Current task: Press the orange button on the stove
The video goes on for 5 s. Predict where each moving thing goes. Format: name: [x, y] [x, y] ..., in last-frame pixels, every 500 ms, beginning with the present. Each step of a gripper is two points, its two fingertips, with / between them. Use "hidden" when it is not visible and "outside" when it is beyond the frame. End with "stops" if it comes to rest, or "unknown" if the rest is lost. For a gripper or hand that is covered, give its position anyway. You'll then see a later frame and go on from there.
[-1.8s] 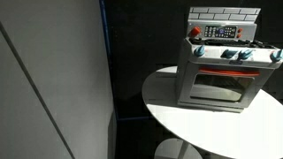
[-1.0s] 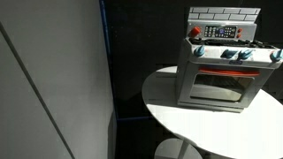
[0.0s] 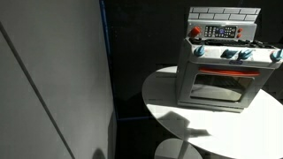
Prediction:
black robot gripper: outside outside [274, 30]/[272, 37] [273, 29]/[271, 36] [269, 23]/[267, 30] [263, 23]/[269, 27] [255, 28]/[276, 28] [248, 29]/[272, 30] [243, 30]/[266, 32] [241, 31]/[264, 32] [240, 32]/[262, 32]

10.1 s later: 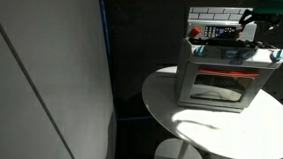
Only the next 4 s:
black robot gripper: [241, 32]/[264, 34] [241, 32]/[264, 34] [240, 32]/[263, 34] [241, 32]/[264, 34] [245, 32]/[270, 33] [252, 32]/[278, 33] [261, 30]/[281, 31] outside outside

